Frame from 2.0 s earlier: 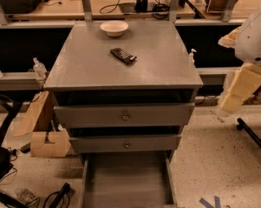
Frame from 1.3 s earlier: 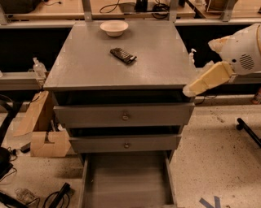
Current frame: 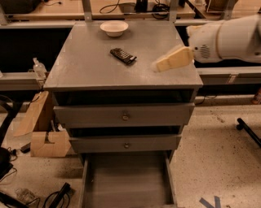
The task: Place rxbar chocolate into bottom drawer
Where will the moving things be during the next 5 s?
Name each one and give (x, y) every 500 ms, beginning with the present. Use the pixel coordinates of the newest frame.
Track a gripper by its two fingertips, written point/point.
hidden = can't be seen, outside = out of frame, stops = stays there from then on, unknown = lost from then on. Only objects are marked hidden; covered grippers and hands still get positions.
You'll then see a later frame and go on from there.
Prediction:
black chocolate RXBAR: (123, 56) (123, 56) (123, 56) (123, 56) (123, 56) (123, 56) (123, 56) (122, 56) (122, 56) (123, 54) (127, 48)
robot gripper with yellow fingers: (154, 68)/(187, 29) (124, 60)/(158, 28) (110, 58)/(143, 30) (105, 58)/(136, 34) (104, 60)/(133, 37) (106, 63)/(133, 41) (110, 63)/(133, 44) (116, 62)/(129, 49) (118, 60)/(125, 52) (120, 57)/(126, 50) (125, 51)/(131, 43)

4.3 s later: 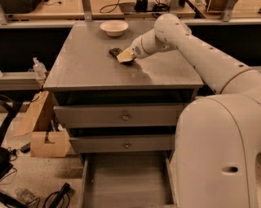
black chocolate RXBAR: (122, 56) (126, 50) (130, 43) (138, 47) (153, 71) (164, 90) (170, 102) (166, 116) (168, 135) (168, 148) (162, 152)
robot gripper with yellow fingers: (118, 59)/(124, 52) (123, 53)/(129, 46) (128, 47)/(134, 39) (136, 51)/(142, 42) (149, 77)/(156, 65) (160, 97)/(167, 84) (167, 109)/(173, 96) (164, 122)/(170, 110) (166, 141)/(170, 128) (167, 153)/(169, 140) (160, 158)/(163, 146)

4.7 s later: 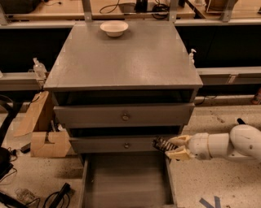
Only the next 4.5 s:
black chocolate RXBAR: (167, 148) (159, 154) (153, 160) (148, 167) (144, 173) (141, 177) (140, 178) (139, 178) (140, 184) (140, 190)
robot gripper with yellow fingers: (166, 154)/(169, 141) (158, 160)/(161, 148) (151, 166)/(154, 155) (146, 172)/(149, 161) (142, 178)/(145, 168) (139, 182)/(142, 173) (138, 183)/(141, 173) (137, 182)/(141, 173) (136, 187)/(144, 170) (135, 191)/(147, 167)

